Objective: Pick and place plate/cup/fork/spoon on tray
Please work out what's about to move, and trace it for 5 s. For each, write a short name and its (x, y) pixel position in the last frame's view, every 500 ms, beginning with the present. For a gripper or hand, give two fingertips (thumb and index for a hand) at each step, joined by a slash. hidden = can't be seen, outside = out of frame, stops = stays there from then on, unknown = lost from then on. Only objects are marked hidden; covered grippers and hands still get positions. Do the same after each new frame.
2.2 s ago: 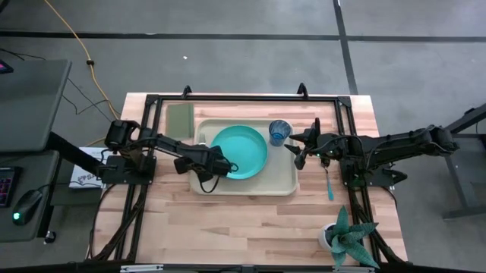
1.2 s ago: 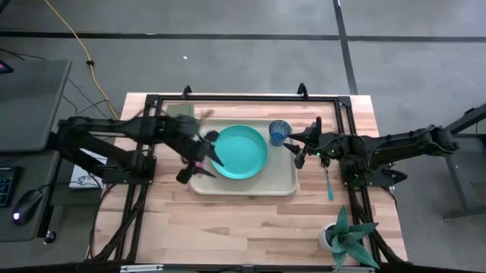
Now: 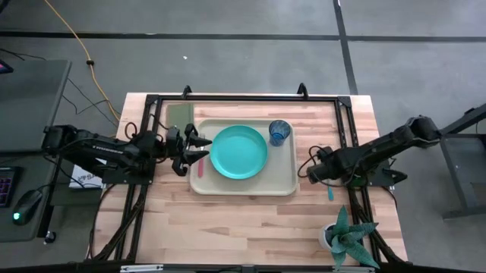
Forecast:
spoon with teal handle: (328, 178) (328, 178) (328, 178) (328, 178) (328, 178) (326, 178) (324, 178) (323, 178) (323, 176) (310, 172) (278, 171)
robot's left gripper: (211, 143)/(209, 151) (211, 143)/(209, 152) (212, 143)/(209, 152) (212, 143)/(209, 152) (212, 143)/(209, 152) (212, 144)/(209, 153) (212, 144)/(209, 153) (212, 144)/(209, 153) (212, 144)/(209, 153) (212, 148)/(209, 157) (213, 155)/(209, 165)
robot's right gripper: (321, 172)/(329, 170) (322, 176)/(330, 174) (320, 177)/(328, 174) (320, 173)/(328, 171) (323, 172)/(330, 171) (321, 175)/(328, 174) (318, 175)/(325, 175) (320, 174)/(321, 174) (320, 173)/(320, 173) (316, 168)/(316, 168) (275, 169)/(275, 169)

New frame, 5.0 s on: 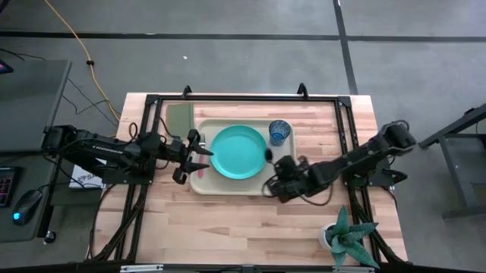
spoon with teal handle: (278, 171) (249, 167) (248, 165) (247, 163) (246, 162) (248, 163) (249, 162) (246, 162) (241, 161) (226, 163) (207, 165)
robot's left gripper: (213, 155)/(209, 165) (218, 160)/(215, 170) (228, 146)/(229, 161) (228, 140)/(231, 153) (235, 145)/(238, 157) (238, 147)/(242, 159) (235, 141)/(240, 151) (237, 145)/(237, 145) (231, 141)/(231, 141) (218, 146)/(218, 146) (209, 148)/(209, 148)
robot's right gripper: (275, 169)/(275, 169) (247, 164)/(247, 164) (243, 165)/(243, 165) (244, 159)/(244, 159) (242, 160)/(242, 160) (244, 160)/(244, 160) (245, 158)/(245, 158) (242, 160)/(243, 160) (245, 163)/(251, 156) (255, 169)/(263, 159) (260, 166)/(268, 157)

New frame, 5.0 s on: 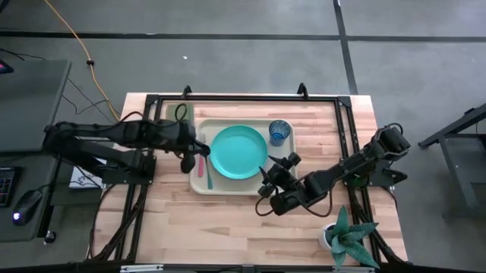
spoon with teal handle: (207, 165) (205, 162) (209, 160) (210, 157) (208, 152) (210, 153) (211, 154) (211, 154) (209, 154) (212, 155) (212, 157)
robot's left gripper: (209, 148)/(209, 148) (207, 140)/(207, 140) (211, 142)/(211, 142) (213, 139)/(213, 139) (206, 132)/(206, 132) (211, 132)/(211, 132) (217, 139)/(217, 139) (216, 136)/(216, 136) (213, 136)/(213, 136) (220, 139)/(220, 139) (216, 140)/(216, 140)

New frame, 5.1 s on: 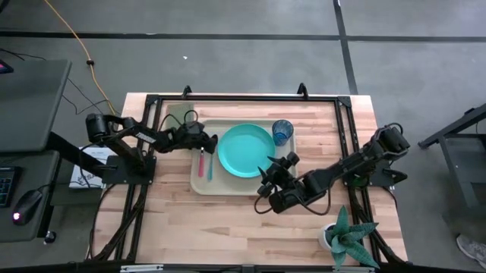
robot's left gripper: (215, 141)/(215, 141) (215, 140)/(215, 140) (214, 139)/(217, 141) (211, 131)/(215, 133) (213, 115)/(215, 118) (205, 121)/(203, 126) (197, 135)/(195, 143) (199, 136)/(196, 144) (202, 136)/(200, 143) (203, 143)/(201, 150) (187, 151)/(187, 151)
robot's right gripper: (259, 166)/(267, 157) (258, 166)/(267, 157) (258, 166)/(267, 157) (258, 166)/(267, 157) (258, 166)/(267, 157) (258, 166)/(267, 157) (258, 166)/(266, 156) (267, 163)/(275, 153) (273, 164)/(281, 153) stops

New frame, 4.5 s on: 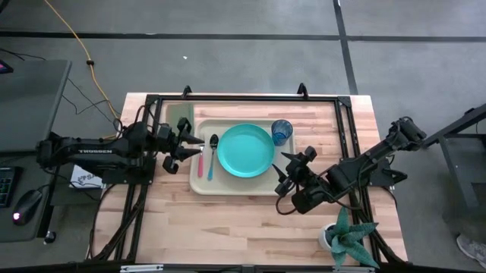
robot's left gripper: (203, 143)/(201, 150) (187, 151)/(187, 151) (186, 155)/(186, 155) (189, 160)/(189, 160) stops
robot's right gripper: (273, 164)/(281, 153) (274, 164)/(282, 154) (294, 164)/(299, 158) (306, 169)/(306, 169) (277, 171)/(277, 171) (299, 153)/(299, 153) (303, 159)/(303, 159) (302, 164)/(302, 164) (301, 168)/(301, 168) stops

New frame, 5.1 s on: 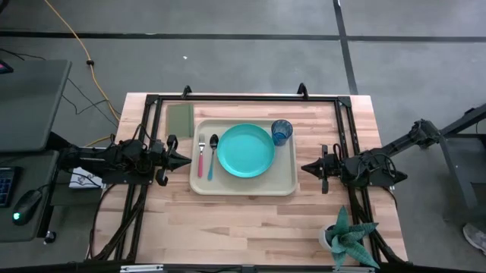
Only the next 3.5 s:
hand on the right: outside outside outside outside (36, 263)/(43, 246) (35, 256)/(52, 245) stops

